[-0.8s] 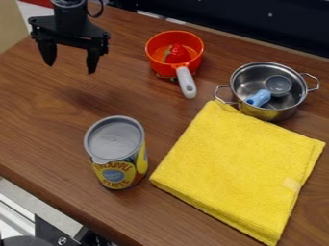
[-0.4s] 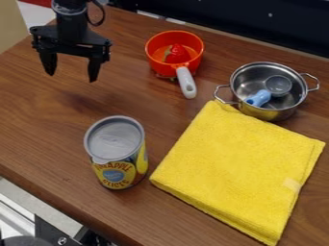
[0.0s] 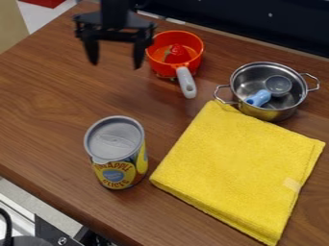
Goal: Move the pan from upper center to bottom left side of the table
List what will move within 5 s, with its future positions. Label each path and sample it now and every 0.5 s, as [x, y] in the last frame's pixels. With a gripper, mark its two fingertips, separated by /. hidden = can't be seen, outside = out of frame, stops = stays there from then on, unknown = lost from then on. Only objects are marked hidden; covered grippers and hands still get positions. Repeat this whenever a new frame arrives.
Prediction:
orange pan with gray handle: [176, 58] [176, 58] [176, 58] [176, 58] [176, 58] [174, 58] [154, 56] [111, 54] [68, 53] [44, 75] [42, 96]
red toy strawberry: [176, 54] [176, 54] [176, 54] [176, 54] [176, 54] hidden hidden hidden hidden [45, 76] [42, 97]
black robot gripper: [95, 65]/[137, 69] [144, 68]/[187, 67] [172, 70]/[215, 66] [163, 77]/[206, 71] [160, 85]/[198, 79] [169, 87]/[193, 84] [155, 84]/[174, 80] [122, 82]/[139, 75] [89, 80]/[104, 70] [78, 96]/[88, 82] [79, 112]/[86, 96]

